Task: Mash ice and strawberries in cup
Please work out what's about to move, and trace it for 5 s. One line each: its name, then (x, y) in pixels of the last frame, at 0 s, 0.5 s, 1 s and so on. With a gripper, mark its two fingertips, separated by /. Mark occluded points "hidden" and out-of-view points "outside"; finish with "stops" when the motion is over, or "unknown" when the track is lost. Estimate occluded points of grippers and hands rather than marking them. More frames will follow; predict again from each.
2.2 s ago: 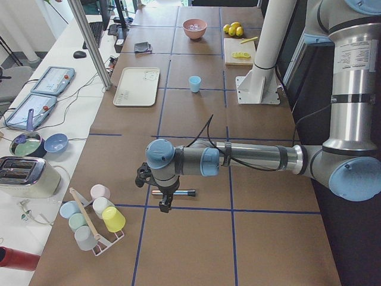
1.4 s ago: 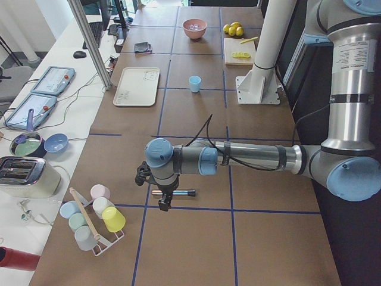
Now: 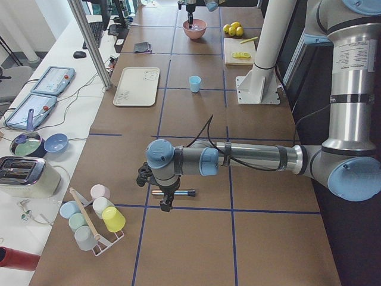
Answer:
robot's right gripper: (190, 28)/(189, 23) (191, 29)/(189, 24) (191, 29)/(190, 24) (192, 29)/(191, 24) (192, 28)/(191, 26) (191, 27)/(190, 25) (185, 21)/(185, 20) (179, 28)/(179, 26) (178, 41)/(177, 39) (183, 56)/(183, 54) (189, 72)/(189, 70)

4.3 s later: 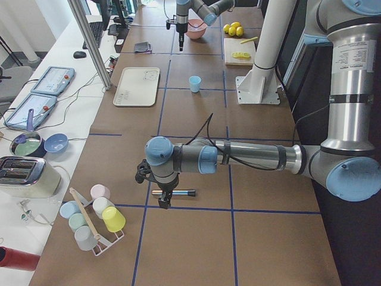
robot's right gripper: (180, 50)/(180, 49) (187, 66)/(188, 64) (191, 77)/(192, 75) (192, 78)/(192, 76) (190, 77)/(192, 69) (183, 53)/(184, 46) (187, 30)/(186, 24) (193, 22)/(191, 16) (195, 24)/(193, 19) (196, 26)/(195, 22) (197, 27)/(196, 23)

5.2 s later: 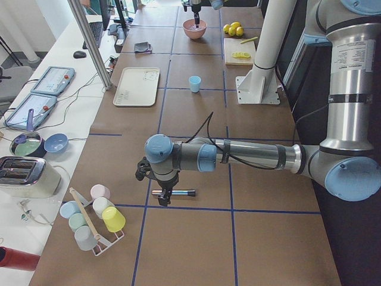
robot's right gripper: (197, 28)/(196, 24) (198, 29)/(197, 25) (198, 29)/(197, 26) (198, 29)/(197, 27) (197, 26)/(196, 24) (189, 23)/(189, 22) (188, 46)/(188, 44) (193, 68)/(194, 66) (196, 75)/(196, 73) (194, 77)/(195, 71) (189, 72)/(192, 64)

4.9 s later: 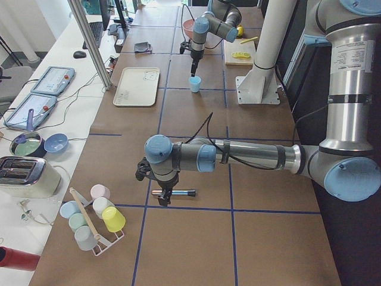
robot's right gripper: (191, 75)/(194, 67) (185, 53)/(187, 45) (189, 31)/(188, 24) (196, 25)/(194, 19) (196, 26)/(196, 20) (196, 26)/(197, 21) stops

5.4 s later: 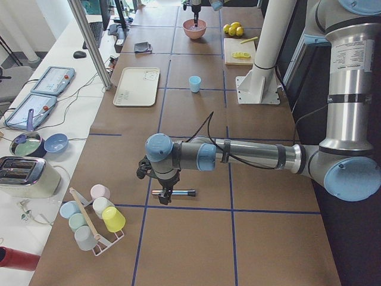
robot's left gripper: (169, 200)/(177, 181) (169, 201)/(177, 181) (169, 201)/(177, 181) (167, 199)/(176, 179) (166, 198)/(175, 179) (166, 198)/(175, 179) (166, 198)/(175, 179) (167, 198)/(175, 179) (166, 197)/(175, 178) (159, 190)/(169, 172) (148, 180)/(160, 164)
robot's right gripper: (196, 27)/(196, 25) (194, 23)/(194, 21) (185, 24)/(185, 23) (185, 42)/(185, 40) (190, 61)/(190, 59) (196, 76)/(196, 74) (195, 77)/(195, 75) (194, 79)/(195, 74) (186, 74)/(188, 65) (169, 46)/(171, 39) (172, 18)/(170, 12)

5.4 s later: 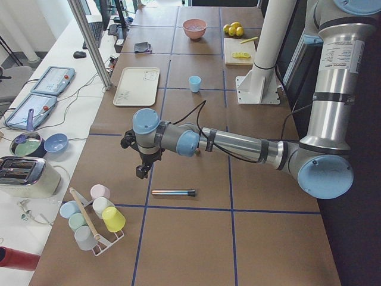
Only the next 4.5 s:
robot's left gripper: (146, 175)/(159, 160) (153, 162)/(164, 147) (176, 152)/(183, 137) (189, 150)/(193, 137) (192, 154)/(197, 141) (194, 160)/(198, 147) (194, 159)/(199, 147) (196, 154)/(197, 150) (195, 143)/(197, 139) (191, 119)/(193, 114)
robot's right gripper: (185, 4)/outside (197, 2)/outside stops

